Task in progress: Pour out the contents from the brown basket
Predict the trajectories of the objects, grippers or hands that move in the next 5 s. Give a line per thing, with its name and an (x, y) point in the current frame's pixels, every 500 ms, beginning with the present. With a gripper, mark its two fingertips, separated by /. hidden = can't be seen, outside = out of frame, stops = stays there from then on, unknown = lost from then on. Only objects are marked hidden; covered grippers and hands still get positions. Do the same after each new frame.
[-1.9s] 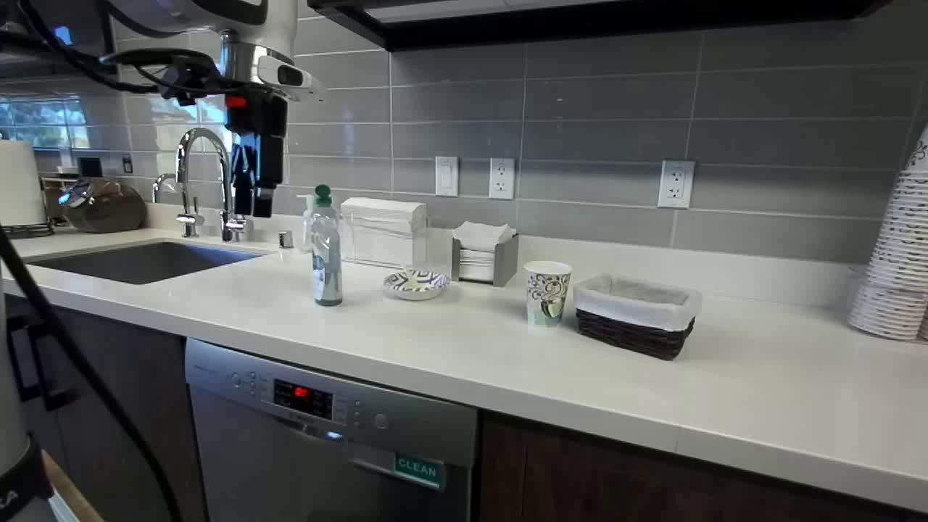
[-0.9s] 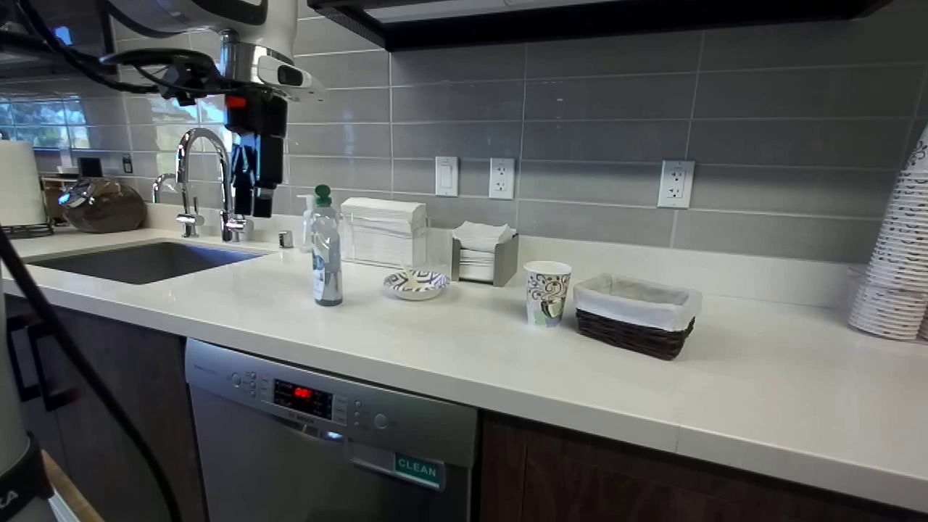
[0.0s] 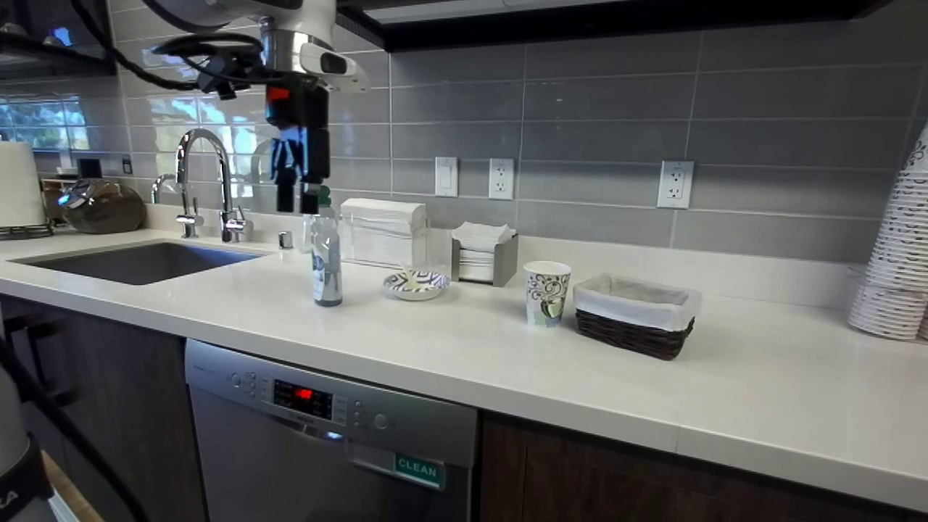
gripper: (313, 213)/(289, 212) (428, 203)/(384, 199) (503, 198)/(454, 197) (519, 211)/(470, 208) (541, 215)/(492, 214) (595, 230)/(545, 231) (623, 229)/(576, 224) (625, 245)/(587, 235) (627, 245)/(590, 235) (612, 260)/(575, 249) (617, 272)/(580, 262)

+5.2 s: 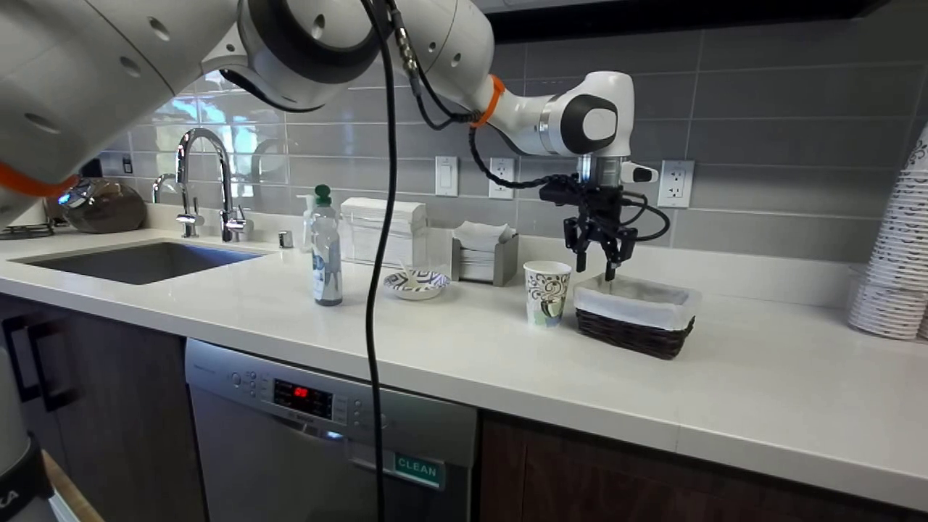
brown wicker basket with white liner: (635, 315) (635, 315) (635, 315) (637, 311) (642, 302) (638, 277) (629, 240) (608, 211) (586, 188) (565, 167) (553, 147)
gripper: (611, 279)/(583, 271) (607, 286)/(586, 280) (602, 289)/(591, 286) (602, 289)/(595, 287) (615, 277)/(607, 275) (615, 244)/(609, 240) (612, 203)/(606, 198) (597, 173)/(592, 167) (572, 155)/(568, 149) (559, 136)/(556, 129) (556, 118)/(554, 111)

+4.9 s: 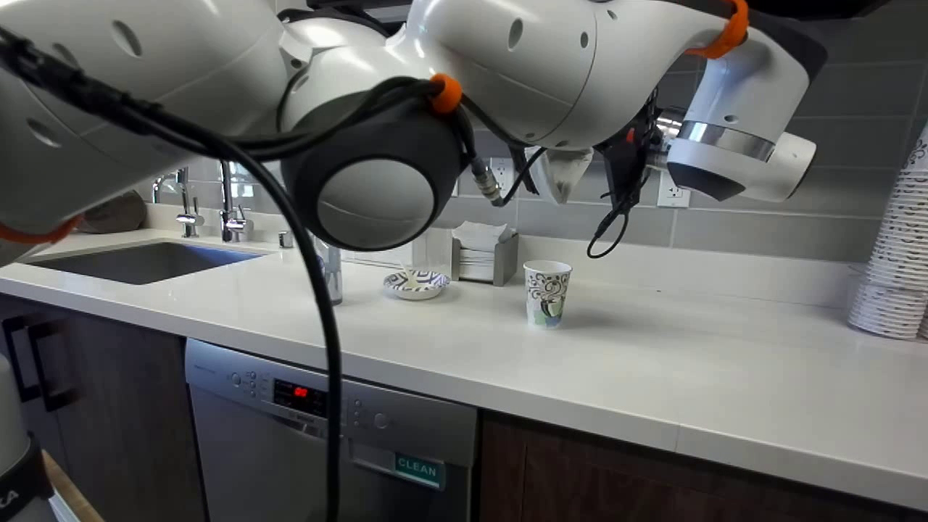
brown wicker basket with white liner: (552, 148) (558, 142) hidden hidden (581, 117) (586, 114) (610, 96) (628, 118) (638, 142) (662, 157) (704, 158)
gripper: (555, 119)/(553, 112) (561, 116)/(560, 109) (569, 106)/(568, 99) (574, 102)/(574, 95) (583, 90)/(584, 83) (594, 92)/(595, 85) (623, 68)/(625, 61) (632, 97)/(632, 90) (618, 98)/(615, 92) (639, 143)/(633, 139) (672, 138)/(665, 135)

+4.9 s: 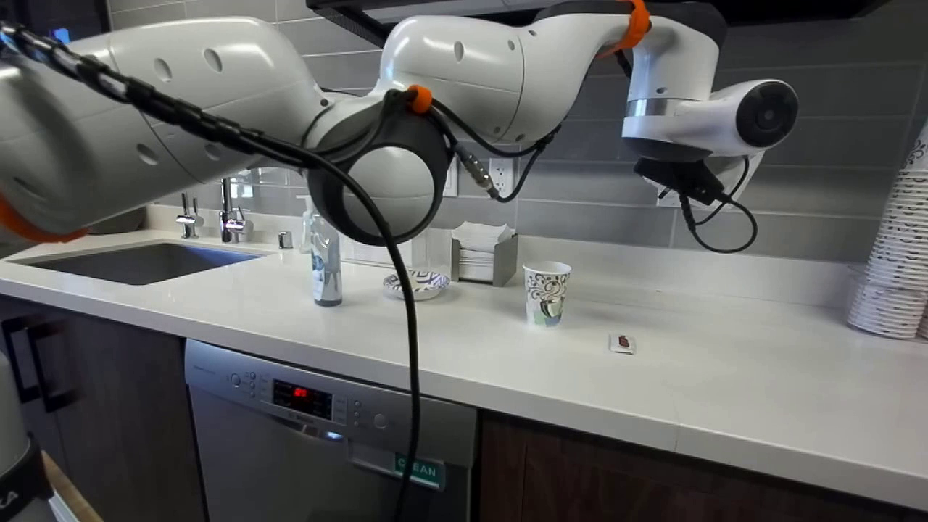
brown wicker basket with white liner: (699, 157) (734, 164) (750, 155) (742, 169) (731, 206) (713, 227) (692, 250) (674, 277) (651, 297) (654, 291) (653, 284)
gripper: (669, 139)/(662, 135) (686, 150)/(677, 149) (699, 151)/(690, 152) (692, 159)/(684, 159) (680, 189)/(673, 187) (674, 198)/(666, 196) (644, 219)/(635, 217) (631, 247)/(622, 246) (610, 264)/(601, 262) stops

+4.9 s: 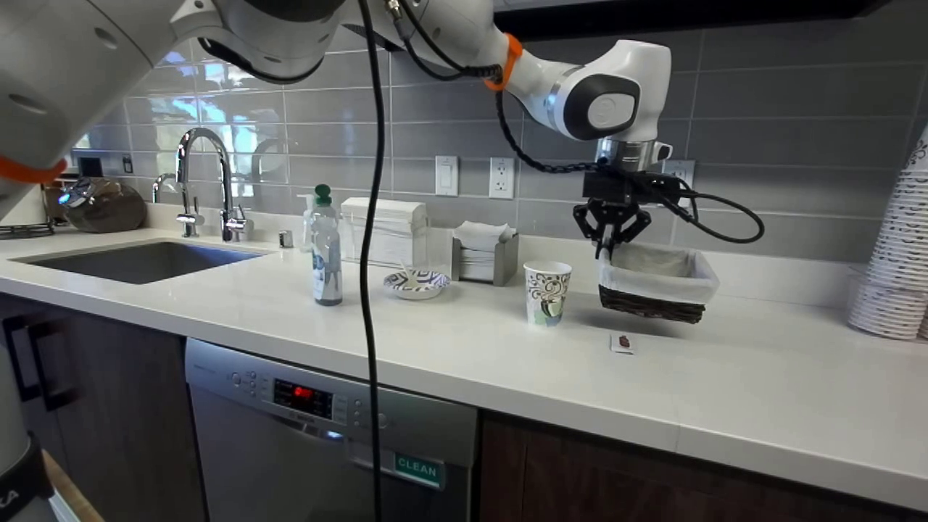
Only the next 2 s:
brown wicker basket with white liner: (655, 283) (640, 291) (629, 300) stops
gripper: (607, 259)/(599, 258) (595, 267)/(587, 266) (599, 269)/(583, 267) (602, 247)/(560, 237) (633, 238)/(581, 230)

